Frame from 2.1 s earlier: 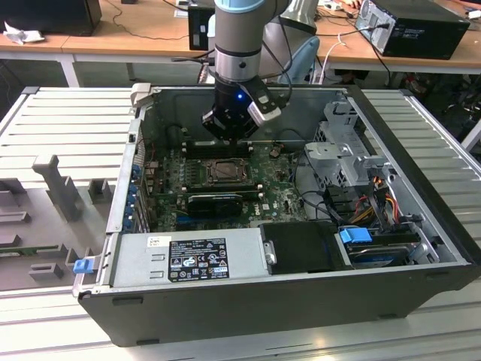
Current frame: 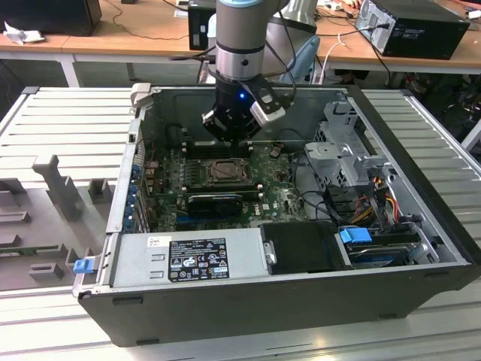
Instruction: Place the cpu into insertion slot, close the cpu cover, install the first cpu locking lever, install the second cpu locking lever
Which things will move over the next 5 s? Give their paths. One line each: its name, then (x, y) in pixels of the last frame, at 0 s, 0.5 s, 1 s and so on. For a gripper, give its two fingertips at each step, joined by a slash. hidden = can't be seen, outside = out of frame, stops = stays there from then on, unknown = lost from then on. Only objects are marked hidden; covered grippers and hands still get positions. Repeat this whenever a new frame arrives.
gripper: (233, 155)/(233, 155) (234, 158)/(233, 158) (234, 161)/(234, 161) (234, 158)/(234, 158) (235, 158)/(234, 158) (235, 162)/(235, 162) (236, 166)/(236, 166) (236, 170)/(235, 170) (231, 174)/(231, 174) (228, 176)/(228, 176) (223, 178)/(222, 178)

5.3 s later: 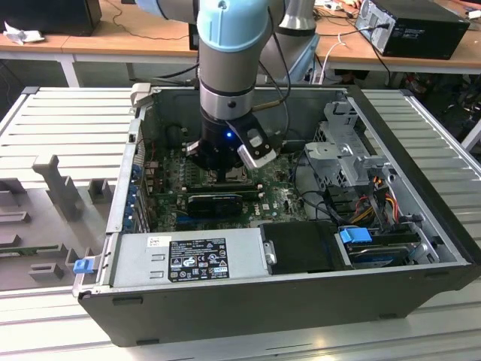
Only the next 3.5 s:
gripper: (221, 181)/(221, 181) (214, 181)/(213, 181) (212, 182)/(212, 182) (212, 184)/(211, 184) (211, 186)/(210, 186) (207, 185)/(207, 185) stops

